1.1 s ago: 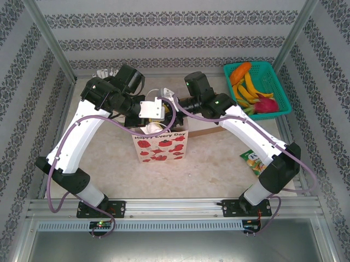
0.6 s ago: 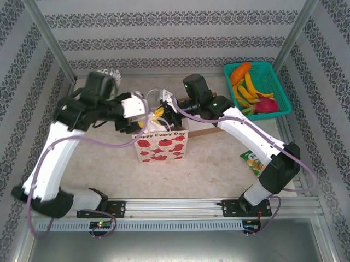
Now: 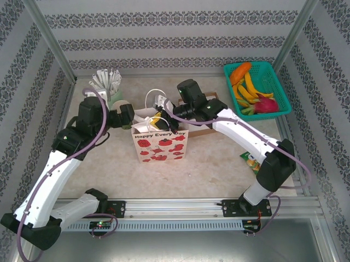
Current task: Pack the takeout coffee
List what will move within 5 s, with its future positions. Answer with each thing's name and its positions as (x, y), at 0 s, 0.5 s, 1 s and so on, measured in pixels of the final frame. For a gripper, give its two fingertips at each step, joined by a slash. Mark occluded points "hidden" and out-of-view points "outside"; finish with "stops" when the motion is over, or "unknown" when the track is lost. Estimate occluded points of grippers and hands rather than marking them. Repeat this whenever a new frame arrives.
printed paper bag: (160, 135) (161, 136) (162, 137) (162, 137) (162, 137) (163, 137) (163, 137) (166, 138) stops
robot's left gripper: (107, 111)/(129, 108) (123, 121)/(138, 116) (132, 122)/(134, 121) (134, 121)/(134, 121) (136, 121)/(136, 121) (137, 120)/(137, 120) (136, 120)/(137, 120) (136, 120)/(137, 120) (141, 119)/(141, 119) stops
robot's right gripper: (152, 124)/(152, 124) (154, 129)/(154, 129) (156, 129)/(156, 129) (161, 131)/(161, 121) (156, 130)/(156, 129) (157, 137)/(157, 135) (157, 133)/(156, 127) (164, 123)/(166, 109) (173, 111)/(186, 92) (178, 105)/(196, 91) (190, 117)/(204, 116)

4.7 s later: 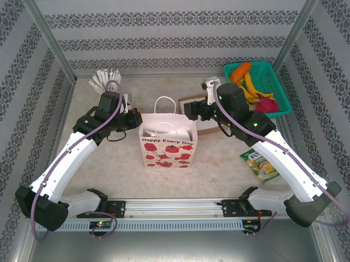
printed paper bag: (168, 140) (168, 140) (169, 135) (169, 129) (169, 124) (168, 120) stops
cardboard napkin tray: (203, 114) (203, 114) (203, 114) (203, 112) (203, 111) (203, 109) stops
robot's left gripper: (141, 119)/(141, 119) (141, 119)/(141, 119) (141, 117)/(141, 116) (146, 102)/(146, 102) (142, 103)/(149, 102) (114, 102)/(135, 99) (81, 138)/(103, 132) (76, 147)/(95, 138) (88, 134)/(106, 129) (92, 129)/(110, 125) (104, 127)/(122, 126)
robot's right gripper: (187, 105)/(205, 99) (193, 125)/(201, 124) (194, 117)/(195, 117) (194, 106)/(194, 106) (192, 103)/(200, 102) (203, 93)/(226, 92) (237, 117)/(257, 123) (226, 124)/(245, 125) (219, 120)/(236, 118) (221, 121)/(239, 119) (225, 119)/(243, 119)

